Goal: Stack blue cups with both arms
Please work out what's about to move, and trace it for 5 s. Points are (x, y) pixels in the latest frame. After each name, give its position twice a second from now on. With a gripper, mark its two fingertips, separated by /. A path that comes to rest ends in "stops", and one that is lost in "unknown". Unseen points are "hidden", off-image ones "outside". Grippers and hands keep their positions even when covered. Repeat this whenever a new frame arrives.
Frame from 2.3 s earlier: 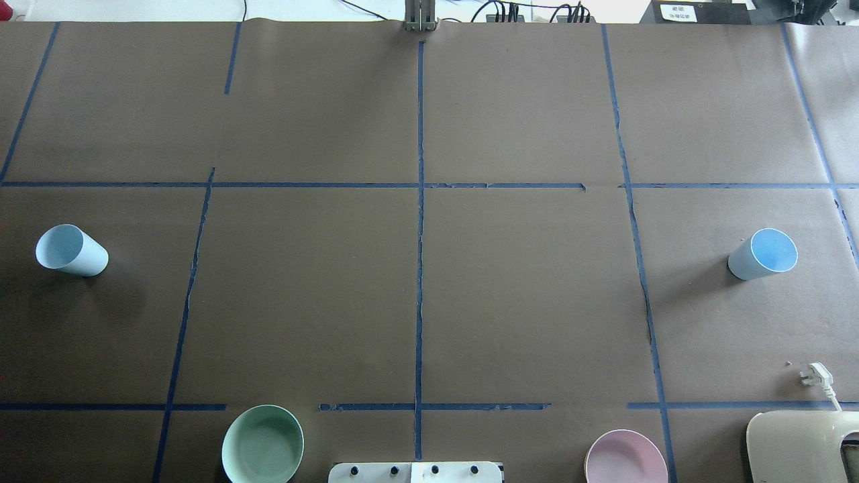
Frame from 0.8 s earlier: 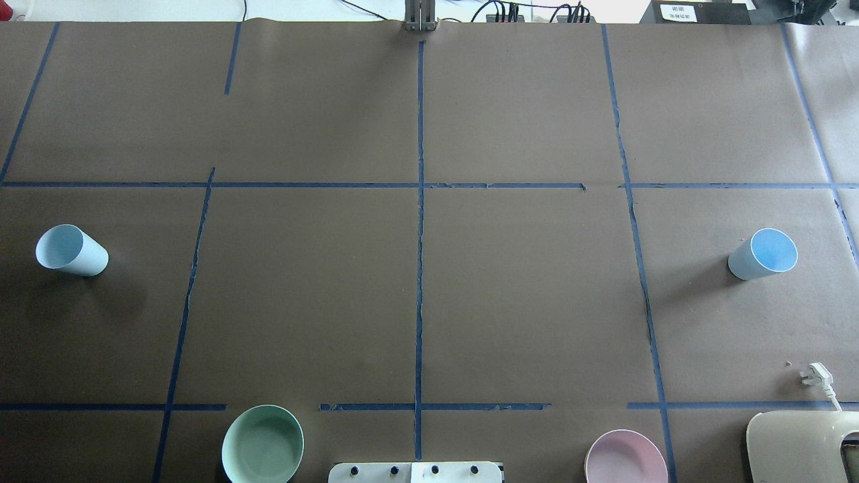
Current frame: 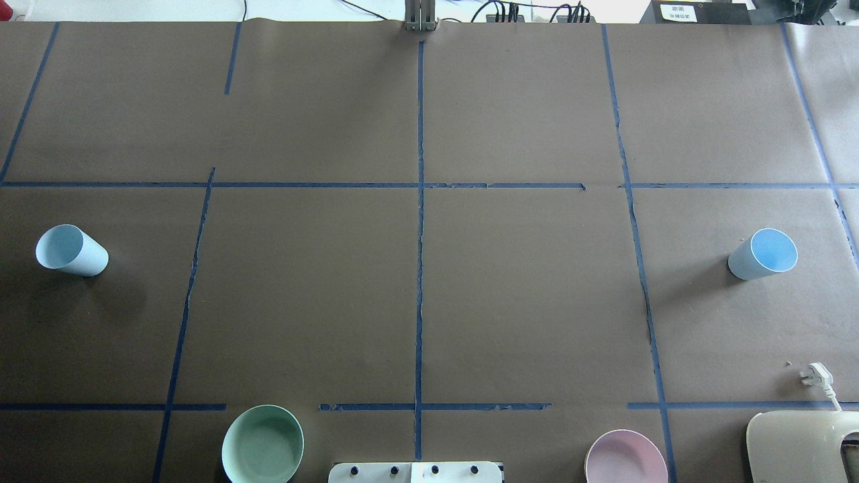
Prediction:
pale blue cup: (71, 251) (71, 251) (71, 251) (71, 251) (71, 251) (76, 247) (83, 243) (141, 207) (277, 230) (392, 249) (403, 251)
robot's left gripper: outside outside outside/(33, 221) (11, 241)/(59, 238) (22, 249)/(68, 247) (44, 251)/(62, 250) (64, 247)/(65, 247) (119, 210)/(120, 209) (281, 234)/(282, 234) (376, 255)/(378, 255) (400, 258)/(402, 258)

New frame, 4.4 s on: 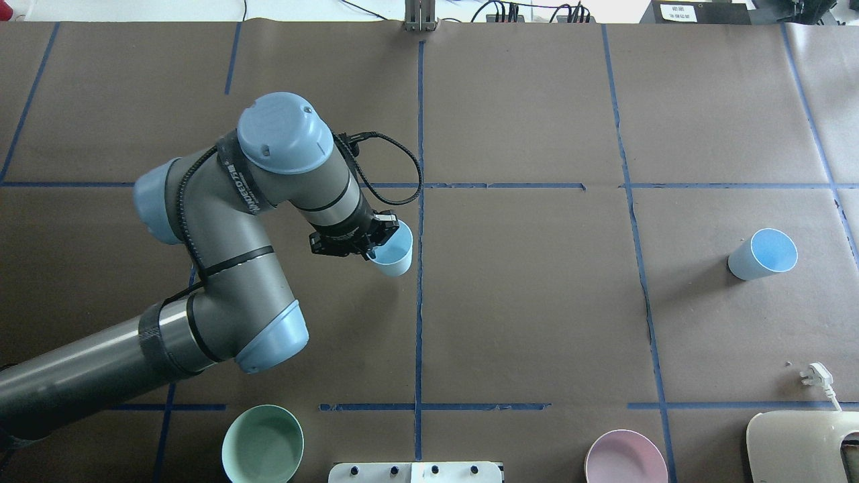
pale blue cup: (391, 248) (401, 251) (412, 254) stops
blue cup: (762, 254) (762, 254) (762, 254) (762, 254) (762, 254) (762, 254) (762, 254) (762, 254) (762, 254) (758, 247) (716, 228)
robot's left gripper: (367, 255)/(368, 254) (400, 258)/(401, 258) (392, 261)/(413, 255) (379, 261)/(430, 245) (319, 255)/(375, 237) (219, 242)/(284, 231) (149, 234)/(220, 227) (140, 235)/(211, 228) (132, 239)/(204, 232) (131, 240)/(204, 233) (112, 240)/(184, 236)
robot's right gripper: outside outside outside outside outside (844, 200)/outside (782, 231)/(828, 238) (769, 251)/(815, 257) (763, 255)/(803, 260) (774, 255)/(777, 255) (754, 227)/(756, 227)

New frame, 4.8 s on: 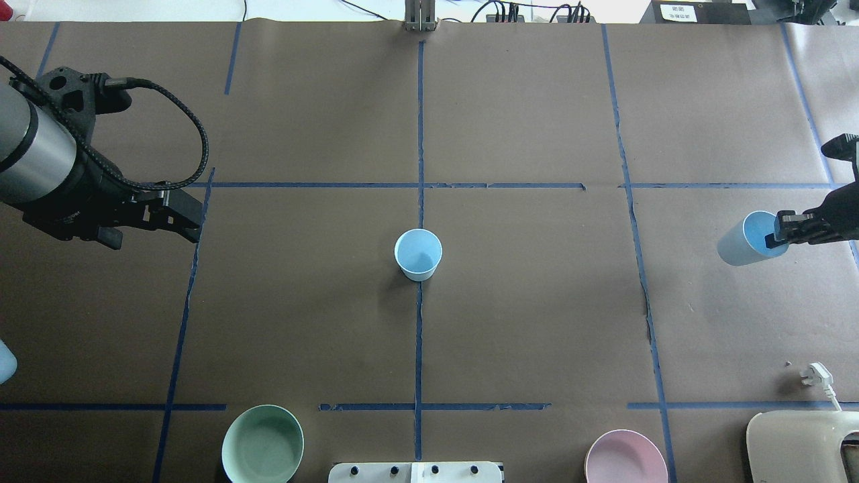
blue cup: (752, 237) (645, 210) (543, 201) (458, 224) (400, 227) (405, 230) (413, 236) (417, 250) stops
robot's left gripper: (126, 241)/(199, 235) (53, 227)/(125, 233) outside/(24, 207) outside outside outside outside outside outside outside outside
robot's right gripper: (766, 241)/(768, 242) (697, 198)/(699, 199) (539, 214)/(541, 215) (440, 239)/(443, 240) (421, 233)/(423, 234) (427, 235)/(429, 236) (435, 239)/(437, 240) (424, 237)/(453, 244) (427, 227)/(483, 241) (517, 207)/(575, 214) (653, 187)/(712, 184)

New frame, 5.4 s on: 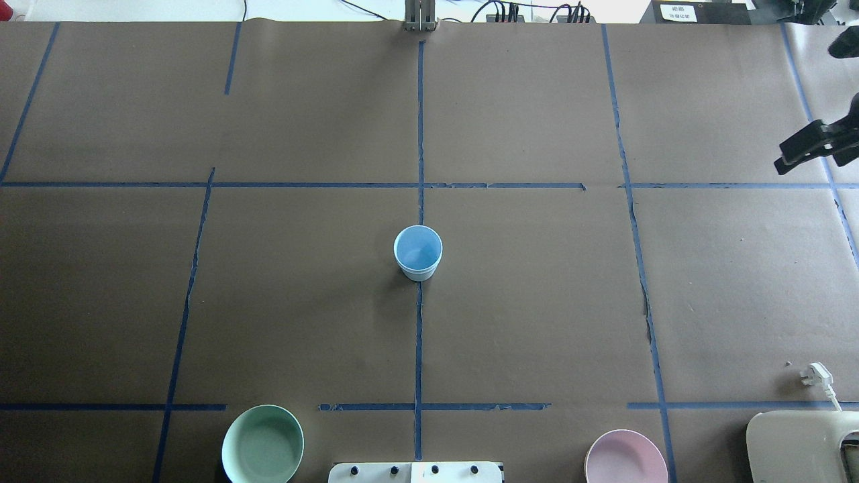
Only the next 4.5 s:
robot's right gripper: (783, 169)/(837, 161) outside outside outside outside outside outside stops

